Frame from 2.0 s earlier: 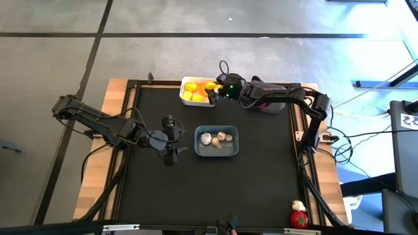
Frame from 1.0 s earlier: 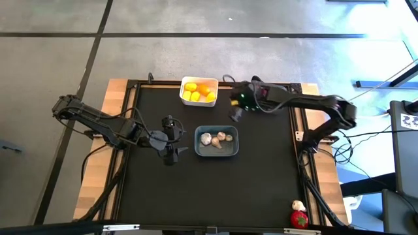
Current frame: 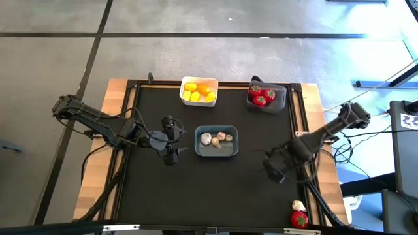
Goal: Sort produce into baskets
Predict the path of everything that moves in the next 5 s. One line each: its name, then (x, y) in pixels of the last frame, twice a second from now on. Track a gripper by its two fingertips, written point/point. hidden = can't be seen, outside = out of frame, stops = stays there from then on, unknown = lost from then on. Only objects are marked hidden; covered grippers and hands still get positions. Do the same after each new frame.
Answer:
right gripper: (268, 171)/(263, 158) (278, 185)/(278, 173) (287, 200)/(292, 188) (291, 206)/(298, 196) (292, 208)/(300, 198) (293, 209)/(301, 201) (281, 198)/(287, 190) (260, 177)/(263, 170) (239, 157)/(239, 150) (228, 152)/(227, 144) (227, 154)/(225, 143)

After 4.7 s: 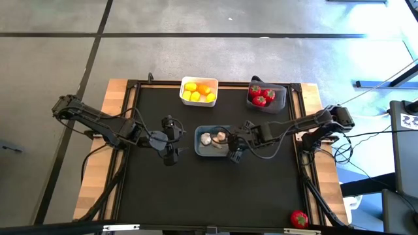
right gripper: (224, 151)/(223, 143) (228, 156)/(227, 143) (238, 166)/(234, 151) (268, 198)/(266, 183) (283, 214)/(289, 199) (288, 219)/(300, 206) (290, 223)/(304, 210) (292, 225)/(306, 213) (293, 226)/(306, 215) (285, 221)/(298, 210) (277, 202)/(287, 190)

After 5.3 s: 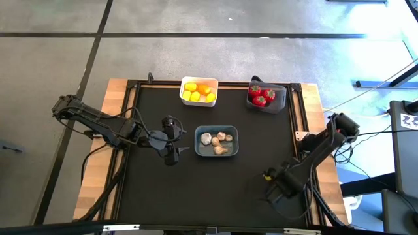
red tomato: hidden (274, 140) (272, 97) (272, 97) (272, 98) (272, 98) hidden hidden (274, 104) stops
left gripper: (189, 148)/(187, 132) (189, 148)/(187, 132) (189, 148)/(187, 132) (189, 147)/(187, 132) (189, 147)/(187, 131) (189, 147)/(187, 131) (189, 144)/(187, 135) (189, 142)/(187, 139) (179, 136)/(179, 135) (169, 135)/(168, 134) (163, 137)/(162, 135)
right gripper: (272, 189)/(280, 176) (271, 148)/(276, 133) (268, 104)/(274, 90) (268, 104)/(274, 90) (267, 104)/(274, 91) (266, 104)/(274, 91) (253, 108)/(259, 98) (239, 112)/(244, 104) (237, 127)/(237, 125) (238, 139)/(238, 137) (248, 142)/(248, 140)

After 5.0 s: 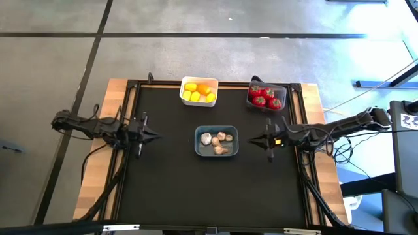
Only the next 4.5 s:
right gripper: (248, 142)/(248, 140) (260, 140)/(260, 138) stops

